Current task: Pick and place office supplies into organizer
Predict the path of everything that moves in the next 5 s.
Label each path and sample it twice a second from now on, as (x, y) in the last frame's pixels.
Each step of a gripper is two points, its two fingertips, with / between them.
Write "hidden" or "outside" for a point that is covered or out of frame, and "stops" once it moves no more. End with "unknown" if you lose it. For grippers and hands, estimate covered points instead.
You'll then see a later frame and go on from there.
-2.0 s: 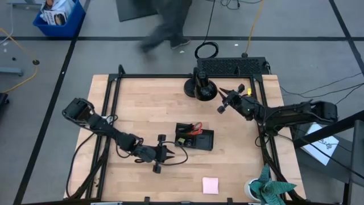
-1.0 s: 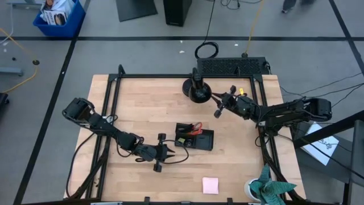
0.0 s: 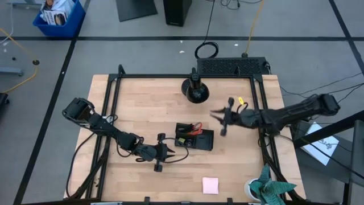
robot's left gripper: (176, 153)/(175, 156) (175, 156)/(175, 159) (176, 159)/(176, 162) (176, 159)/(176, 162) (176, 159)/(176, 162) (176, 172)/(176, 175) (176, 178)/(176, 182) (193, 192)/(192, 195) (200, 188)/(200, 191) (198, 193)/(197, 197) (202, 198)/(201, 201)
robot's right gripper: (210, 111)/(211, 109) (213, 144)/(212, 141) (209, 156)/(208, 154) (207, 151)/(207, 149) (207, 156)/(207, 154) (211, 171)/(211, 168) (217, 187)/(215, 180) (219, 198)/(215, 187) (218, 190)/(215, 180) (217, 188)/(214, 178) (215, 185)/(214, 176)

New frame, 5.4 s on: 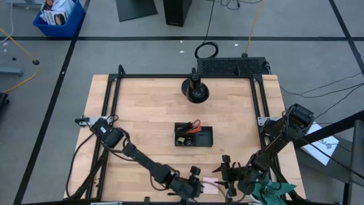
pink sticky note pad: (210, 186) (210, 186) (210, 186) (210, 186) (209, 184) (205, 178) (201, 174) stops
robot's left gripper: (205, 189)/(204, 193) (205, 179)/(202, 188) (203, 178)/(198, 186) (204, 173)/(200, 182) (204, 170)/(201, 179) (202, 175)/(199, 184) (198, 177)/(194, 184) (198, 176)/(194, 183) (197, 174)/(192, 181) (199, 171)/(194, 178) (200, 164)/(198, 171)
robot's right gripper: (214, 183)/(213, 174) (214, 184)/(213, 175) (216, 190)/(215, 181) (218, 202)/(215, 194) (216, 198)/(216, 197) (208, 184)/(208, 184) (204, 180)/(204, 180) (202, 176)/(202, 171) (202, 168)/(202, 164) (204, 169)/(204, 165) (204, 171)/(204, 167)

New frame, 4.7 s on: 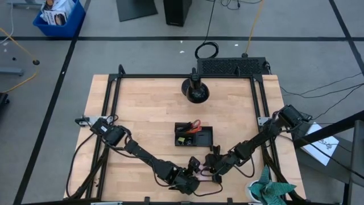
pink sticky note pad: (201, 173) (201, 173) (201, 173) (201, 174) (200, 173) (197, 167) (198, 167) (199, 168) (199, 168) (200, 160) (203, 146)
robot's left gripper: (200, 168)/(196, 175) (201, 163)/(199, 171) (201, 163)/(199, 171) (199, 174)/(199, 174) (198, 169)/(198, 169) (195, 162)/(195, 163) (197, 164)/(197, 164) (197, 163)/(197, 164) (197, 166)/(197, 167) (187, 167)/(187, 167) (173, 171)/(173, 172)
robot's right gripper: (203, 170)/(203, 167) (204, 172)/(204, 168) (205, 173)/(204, 169) (205, 173)/(204, 169) (204, 171)/(204, 167) (204, 166)/(204, 161) (203, 167)/(204, 157) (203, 167)/(204, 161) (202, 167)/(202, 167) (206, 159)/(206, 159) (208, 144)/(208, 144)

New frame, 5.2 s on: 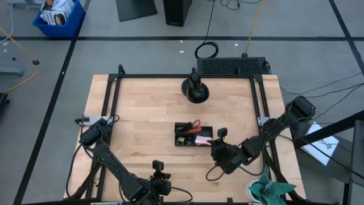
pink sticky note pad: (204, 140) (203, 136) (203, 133) (204, 132) (204, 134) stops
robot's left gripper: (171, 174)/(171, 175) (171, 174)/(171, 175) (171, 174)/(171, 175) (171, 174)/(171, 175) (170, 176)/(170, 177) (170, 176)/(170, 177) (170, 176)/(170, 177) (171, 176)/(171, 177) (171, 176)/(171, 177) (175, 169)/(175, 170) (181, 173)/(181, 174)
robot's right gripper: (207, 141)/(207, 141) (205, 135)/(205, 135) (205, 135)/(205, 135) (205, 134)/(205, 134) (204, 138)/(204, 137) (203, 142)/(204, 139) (204, 143)/(205, 138) (202, 143)/(204, 138) (203, 147)/(203, 147) (206, 166)/(206, 166) (205, 160)/(205, 160)

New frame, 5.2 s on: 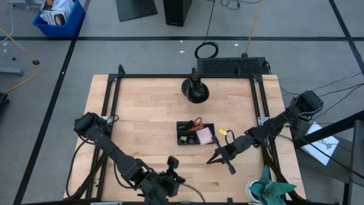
robot's left gripper: (186, 179)/(186, 180) (191, 183)/(191, 183) (187, 144)/(187, 144) (167, 139)/(167, 139) (161, 137)/(161, 137) (162, 124)/(162, 124) (149, 127)/(149, 127) (148, 123)/(148, 123) (148, 125)/(148, 125) (141, 125)/(141, 125) (143, 129)/(143, 129)
robot's right gripper: (207, 163)/(207, 163) (206, 159)/(206, 159) (203, 141)/(203, 141) (217, 132)/(217, 132) (219, 131)/(219, 131) (220, 127)/(220, 127) (221, 126)/(221, 126) (222, 126)/(222, 126) stops

